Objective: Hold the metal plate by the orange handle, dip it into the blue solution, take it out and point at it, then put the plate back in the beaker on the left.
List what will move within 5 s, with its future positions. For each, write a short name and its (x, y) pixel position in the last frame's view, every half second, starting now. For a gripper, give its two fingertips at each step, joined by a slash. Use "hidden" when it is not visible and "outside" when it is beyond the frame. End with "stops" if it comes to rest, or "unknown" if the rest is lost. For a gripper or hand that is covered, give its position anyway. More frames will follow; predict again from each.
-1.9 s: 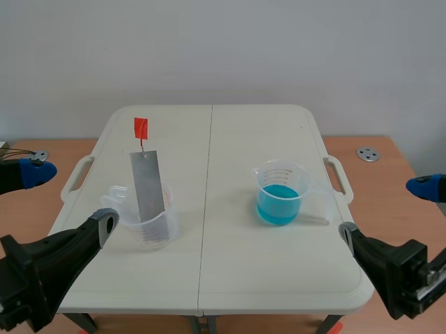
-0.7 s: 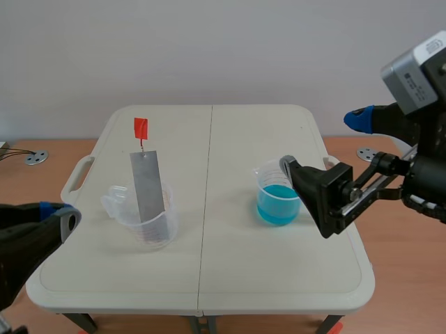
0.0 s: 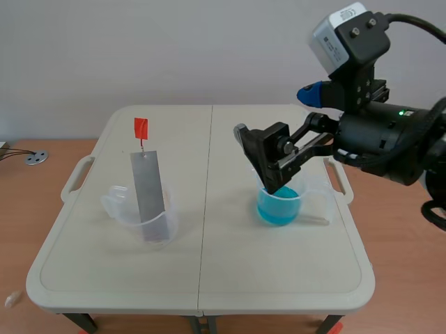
metal plate with orange handle: (149, 186) (149, 186) (149, 186) (149, 186) (149, 186) (149, 186) (149, 186) (148, 186) (143, 187) (135, 183) (127, 179)
robot's right gripper: (247, 129)/(305, 99) (204, 121)/(260, 97) (169, 143)/(219, 121) (150, 132)/(199, 115) (124, 136)/(173, 118) (123, 138)/(171, 124) (116, 131)/(161, 115) (127, 130)/(150, 121) (131, 129)/(132, 128) (112, 126)/(113, 125) (110, 126)/(112, 125)

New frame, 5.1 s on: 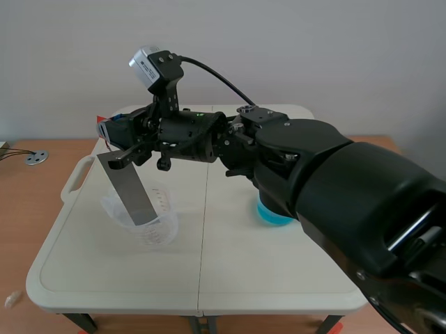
metal plate with orange handle: (126, 177) (116, 166) (107, 145) (150, 124) (193, 102) (227, 92) (260, 85) (292, 77) (294, 86) (294, 88) (296, 90)
robot's left gripper: outside outside outside outside outside (26, 206)/(26, 206) (114, 170)/(114, 170) (176, 151)/(176, 151) (218, 148)/(218, 148) (226, 151)/(226, 151) (240, 167)/(240, 167)
robot's right gripper: (107, 124)/(108, 124) (96, 111)/(97, 110) (84, 82)/(86, 81) (101, 37)/(103, 36) (188, 23)/(189, 23) (260, 9)/(261, 8) outside outside (314, 6)/(315, 6) (312, 13)/(313, 12) (312, 16)/(313, 15)

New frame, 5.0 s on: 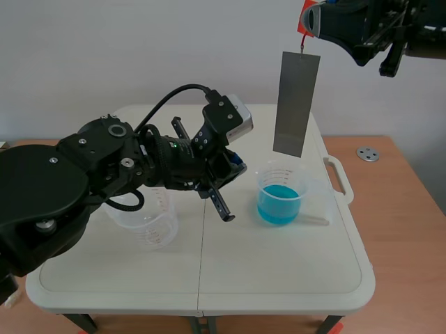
metal plate with orange handle: (296, 90) (295, 90) (295, 90) (293, 96) (290, 104) (288, 116) (287, 142) (281, 163) (281, 166) stops
robot's left gripper: (240, 167)/(240, 167) (252, 162)/(252, 162) (213, 163)/(213, 163) (80, 200)/(80, 200) outside outside outside outside stops
robot's right gripper: (312, 16)/(313, 15) (312, 16)/(313, 15) (312, 16)/(313, 15) (309, 24)/(310, 24) (312, 35)/(313, 34) (298, 56)/(299, 55) (293, 96)/(294, 95) (282, 120)/(283, 120) (282, 125)/(283, 125) stops

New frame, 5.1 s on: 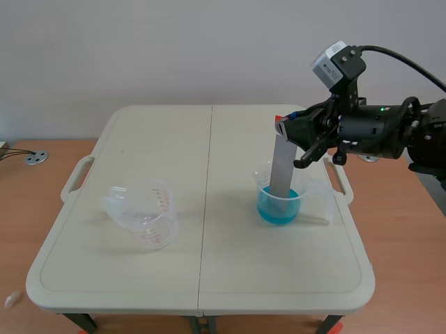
metal plate with orange handle: (282, 167) (282, 167) (280, 164) (278, 156) (280, 141) (290, 125) (300, 108) (304, 100) stops
robot's left gripper: outside outside outside outside outside outside outside (69, 160)/(69, 160) (191, 163)/(191, 163) (247, 166)/(247, 166) (257, 159)/(257, 159)
robot's right gripper: (282, 125)/(283, 125) (282, 125)/(283, 124) (281, 123)/(282, 122) (283, 109)/(284, 109) (289, 85)/(290, 84) (303, 57)/(304, 57) (322, 34)/(323, 33) (327, 27)/(328, 26) stops

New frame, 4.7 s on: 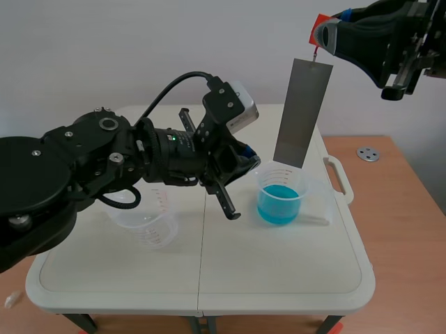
metal plate with orange handle: (305, 101) (305, 102) (305, 102) (305, 102) (304, 101) (297, 87) (271, 63) (192, 63) (123, 81) (105, 99) (114, 121)
robot's left gripper: (254, 160)/(254, 160) (257, 159)/(257, 159) (253, 160)/(253, 160) (160, 152)/(160, 152) (13, 207)/(13, 207) outside outside outside outside outside outside
robot's right gripper: (327, 28)/(328, 27) (327, 29)/(328, 28) (327, 30)/(328, 29) (327, 30)/(328, 29) (327, 30)/(328, 29) (329, 5)/(329, 4) outside outside outside (72, 21)/(74, 20) (92, 48)/(93, 47)

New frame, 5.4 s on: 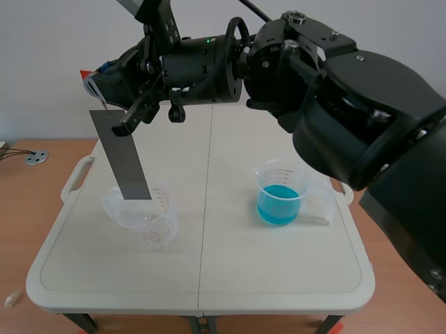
metal plate with orange handle: (121, 143) (131, 156) (138, 167) (145, 179) (149, 185) (150, 182) stops
robot's left gripper: outside outside outside outside outside outside outside outside outside/(32, 150) (62, 115)/(124, 161) (64, 111)/(126, 157)
robot's right gripper: (94, 82)/(95, 81) (109, 101)/(110, 100) (128, 120)/(129, 119) (136, 134)/(137, 133) (128, 152)/(149, 135) (138, 132)/(182, 108) (173, 116)/(215, 93) (242, 135)/(284, 105) (276, 176)/(322, 140) (290, 204)/(337, 163) (290, 200)/(337, 159)

